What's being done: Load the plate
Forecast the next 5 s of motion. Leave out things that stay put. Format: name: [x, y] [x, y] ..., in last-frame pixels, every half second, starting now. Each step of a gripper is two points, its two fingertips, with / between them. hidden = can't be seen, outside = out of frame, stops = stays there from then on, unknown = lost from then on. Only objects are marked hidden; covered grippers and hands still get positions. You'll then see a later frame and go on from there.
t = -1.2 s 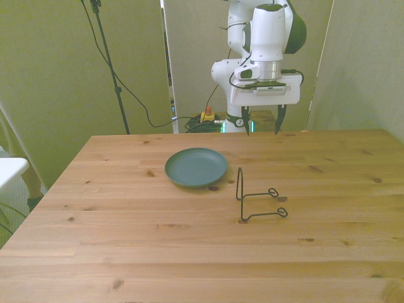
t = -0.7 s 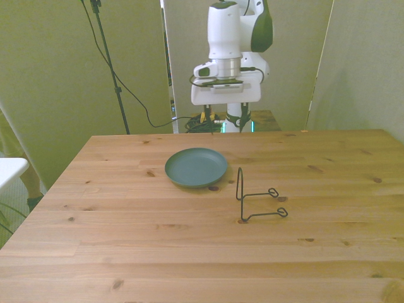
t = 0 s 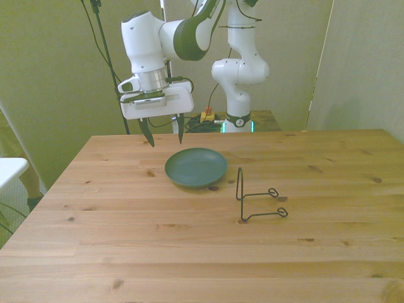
teal round plate: [196, 167] [196, 167] [196, 167] [199, 167] [204, 168] [211, 168] [222, 143] [237, 119] [255, 131] [268, 155] [271, 163]
robot gripper: [153, 147]/[181, 143] [152, 163]/[177, 156] [159, 171]/[182, 162] [166, 172]/[182, 166] [174, 172]/[181, 171] [181, 170]/[183, 170] [190, 133]/[193, 132] [206, 96]/[210, 95] [229, 101]/[233, 100] [247, 121]/[250, 122] [253, 129]/[256, 130]

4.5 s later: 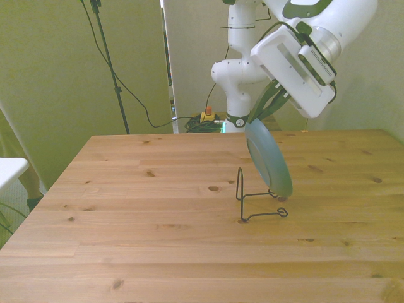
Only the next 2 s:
teal round plate: [269, 157] [271, 164] [263, 171] [259, 177] [255, 181]
robot gripper: [247, 124]/[251, 124] [254, 129]/[256, 130] [249, 136]/[252, 137] [242, 140]/[249, 145] [237, 143]/[246, 151]

